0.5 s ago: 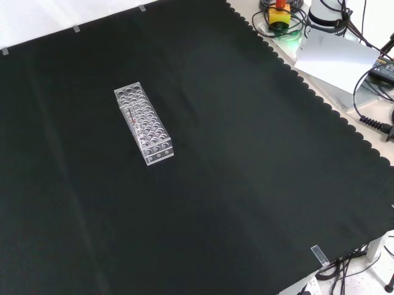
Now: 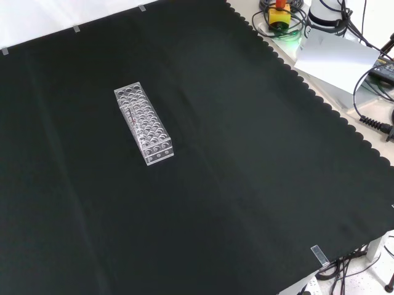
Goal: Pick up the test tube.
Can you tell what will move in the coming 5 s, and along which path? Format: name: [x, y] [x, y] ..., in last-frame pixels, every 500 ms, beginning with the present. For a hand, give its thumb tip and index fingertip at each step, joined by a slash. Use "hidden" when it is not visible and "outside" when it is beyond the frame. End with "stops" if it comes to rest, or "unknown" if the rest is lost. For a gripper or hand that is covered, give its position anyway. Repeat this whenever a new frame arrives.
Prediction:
white five-fingered robot hand: outside outside outside [179, 21]/[135, 12] [169, 54]/[132, 49] [160, 77]/[130, 71] [151, 92]/[128, 87] [146, 102]/[126, 98] [145, 110]/[127, 107] [148, 114]/[132, 110] [148, 116]/[137, 110]

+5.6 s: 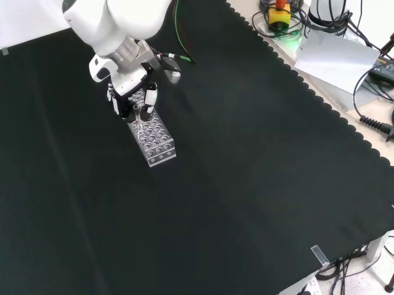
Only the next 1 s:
clear glass test tube: [139, 124] [137, 119] [135, 114]
white five-fingered robot hand: [144, 119]/[135, 112] [142, 115]/[133, 108] [140, 111]/[131, 103]

